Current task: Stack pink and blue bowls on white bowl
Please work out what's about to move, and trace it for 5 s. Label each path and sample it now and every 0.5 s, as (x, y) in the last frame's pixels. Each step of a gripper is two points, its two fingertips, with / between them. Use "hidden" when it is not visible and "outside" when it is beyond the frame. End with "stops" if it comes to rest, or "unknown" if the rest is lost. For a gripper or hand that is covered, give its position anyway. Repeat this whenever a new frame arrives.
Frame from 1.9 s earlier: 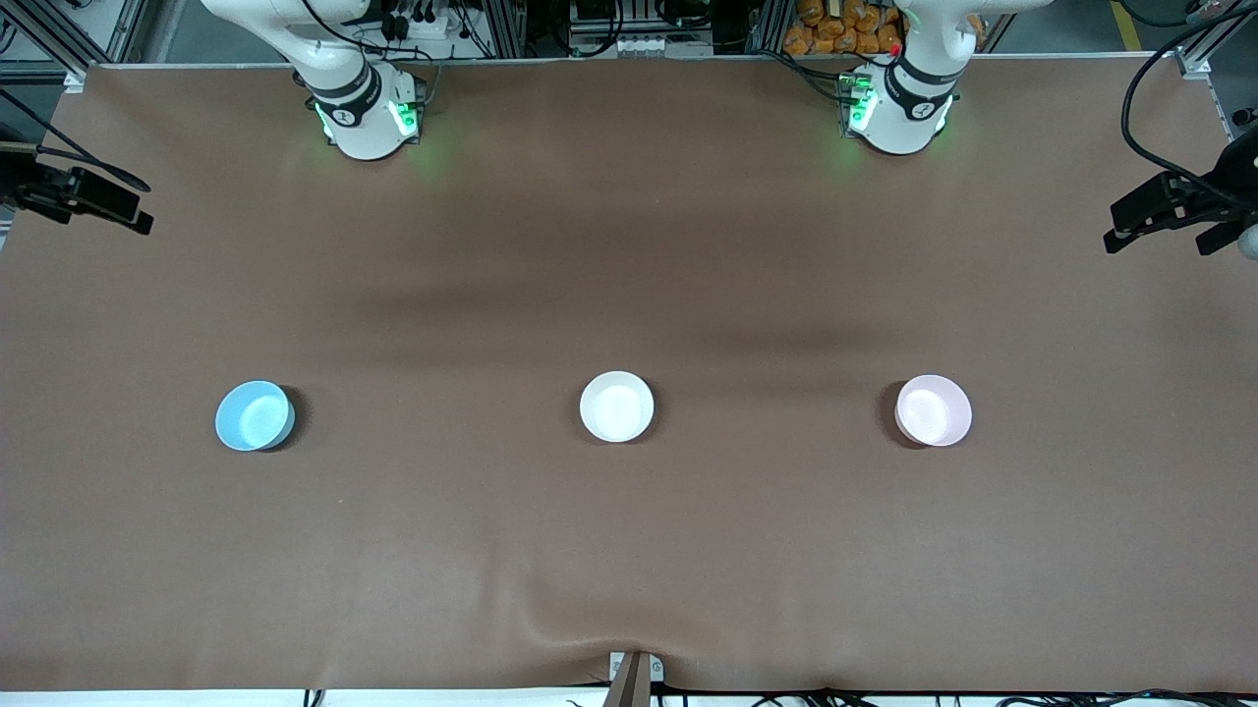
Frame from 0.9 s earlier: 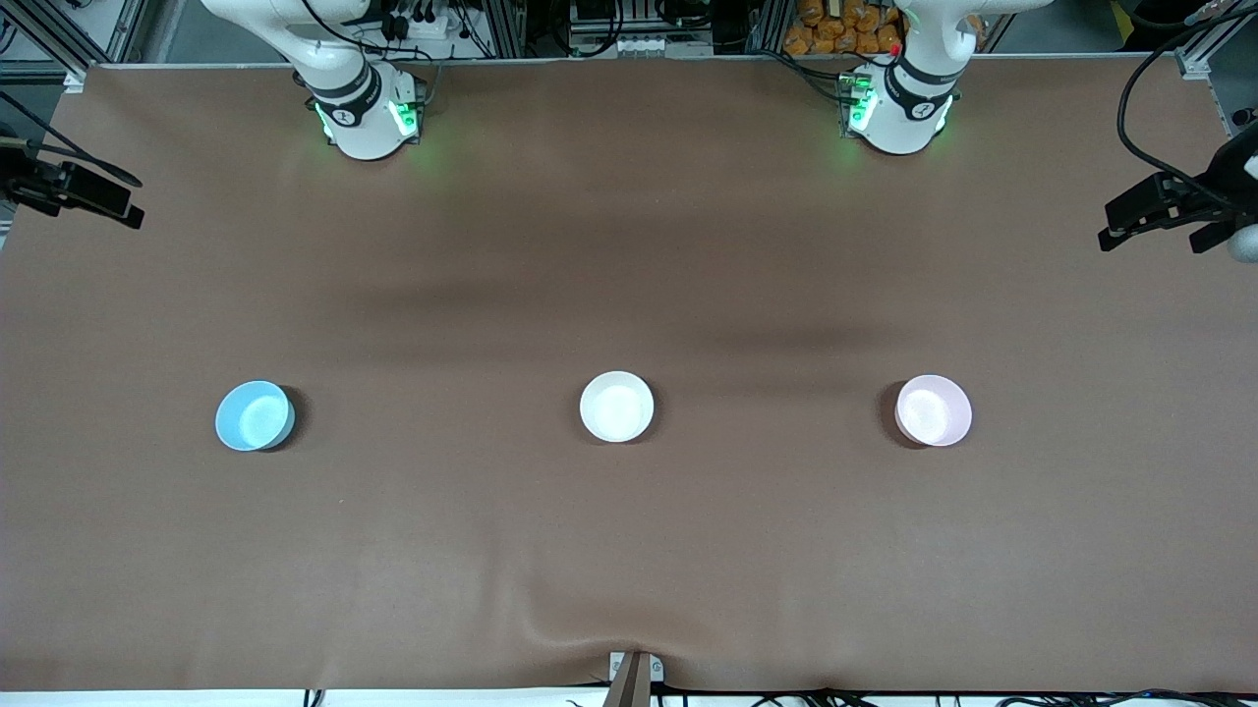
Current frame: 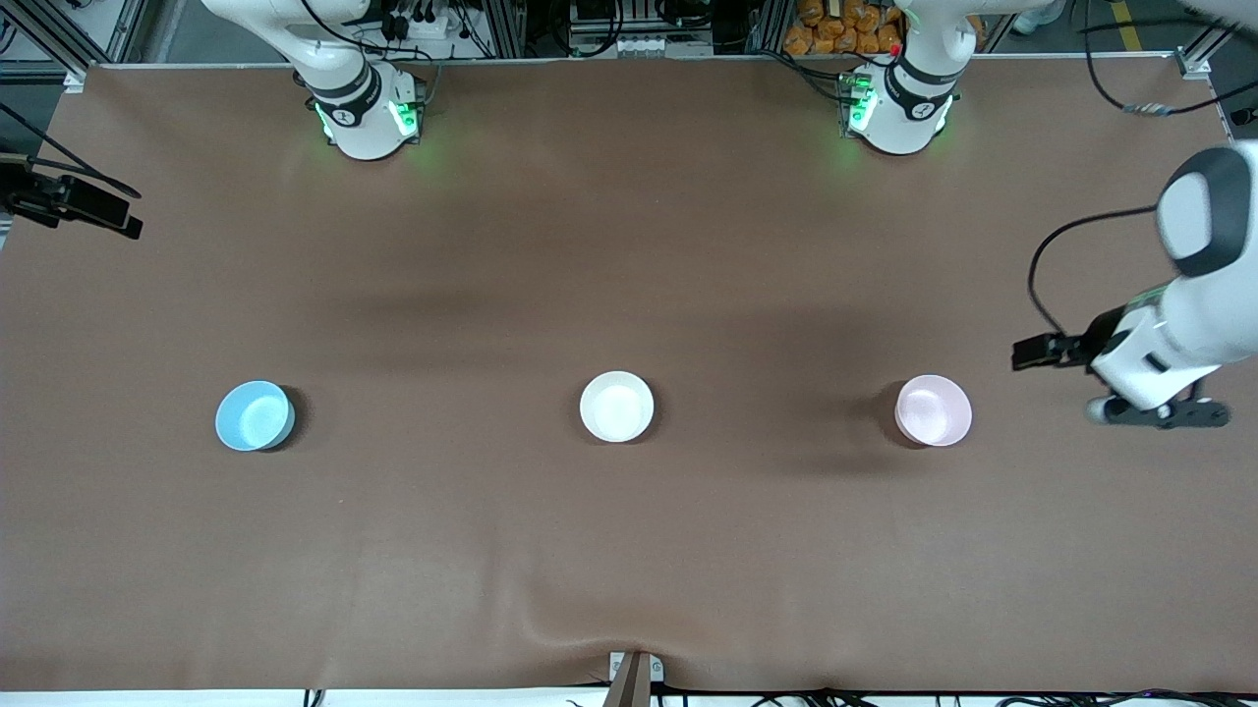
pink bowl: (934, 410) (934, 410) (934, 410) (934, 410) (930, 421) (894, 430) (793, 424) (693, 417) (649, 400) (622, 396) (618, 404)
robot's left gripper: (1017, 365)/(1084, 367) (965, 403)/(1022, 405) (947, 417)/(995, 419) (948, 423)/(981, 424) (964, 427)/(965, 427) (945, 440)/(947, 440) (828, 437)/(830, 437) (725, 420)/(727, 420) (664, 388)/(666, 388) (658, 395)/(659, 395) (654, 404)/(655, 404)
robot's right gripper: (62, 221)/(137, 231) (47, 224)/(123, 232) outside/(31, 192) outside (40, 212)/(121, 204) (84, 220)/(167, 209) (29, 211)/(116, 206) (66, 282)/(137, 287) (42, 363)/(111, 372) (65, 399)/(127, 407) (169, 404)/(223, 409)

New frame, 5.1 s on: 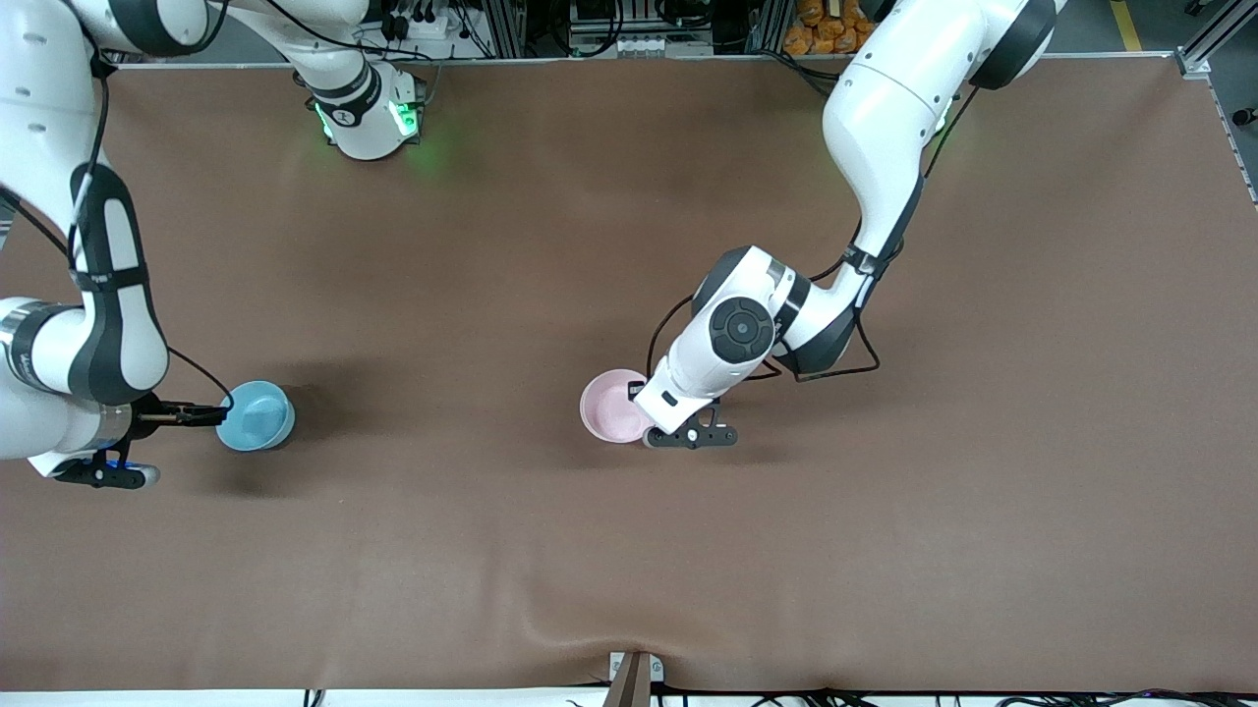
blue bowl: (255, 416) (255, 416) (257, 416) (254, 420) (288, 406) (392, 394) (531, 394) (599, 399) (611, 404) stops
robot's left gripper: (653, 404)/(655, 404) (651, 402)/(652, 402) (640, 399)/(656, 398) (618, 402)/(670, 403) (670, 421)/(726, 416) (796, 438)/(858, 424) (916, 396)/(987, 387) (969, 331)/(1043, 319) (1047, 306)/(1121, 294) (1067, 309)/(1141, 297) (1064, 309)/(1138, 297)
robot's right gripper: (168, 407)/(221, 413) (203, 410)/(250, 417) (223, 410)/(239, 413) (222, 417)/(223, 417) (239, 409)/(241, 409) (367, 386)/(368, 387) (513, 374)/(514, 374) (588, 374)/(589, 375) stops

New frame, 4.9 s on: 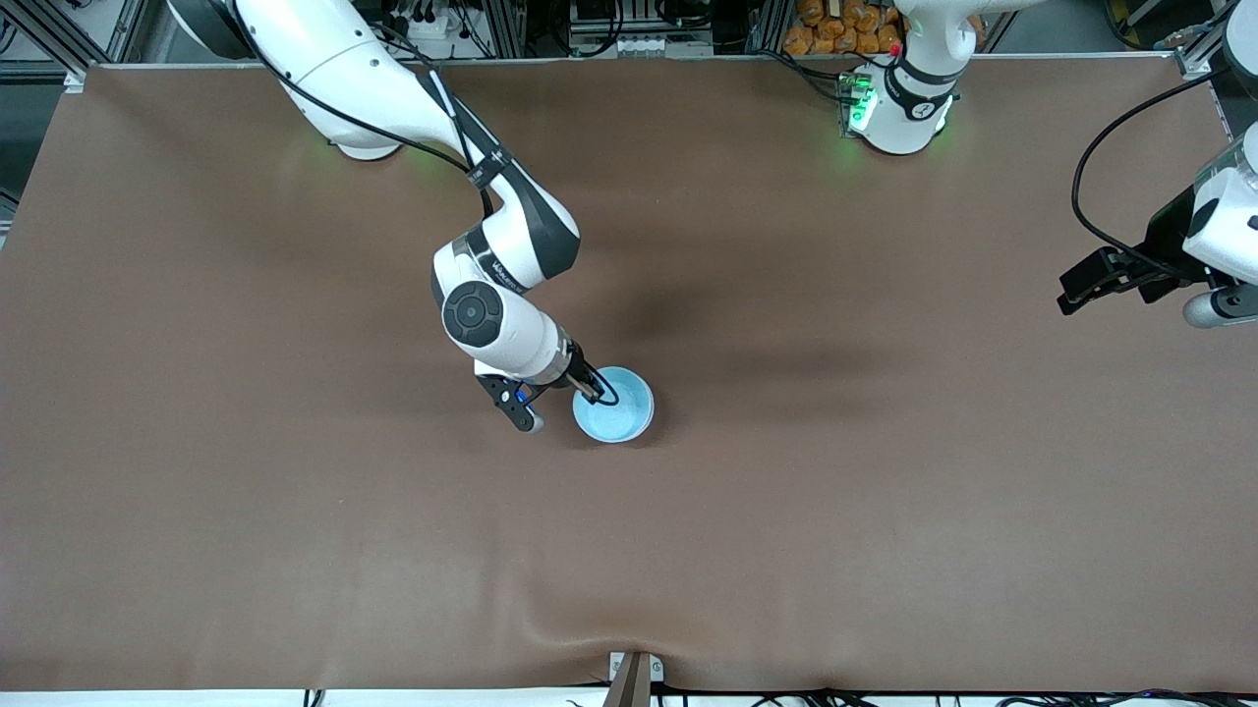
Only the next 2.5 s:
robot's left gripper: (1065, 309)/(1139, 297) (1060, 309)/(1135, 300) (1066, 295)/(1143, 287) (1081, 285)/(1162, 277) stops
robot's right gripper: (591, 380)/(592, 381) (584, 375)/(600, 395) (490, 366)/(530, 405) (252, 385)/(304, 407) (67, 313)/(143, 313) (47, 235)/(130, 235)

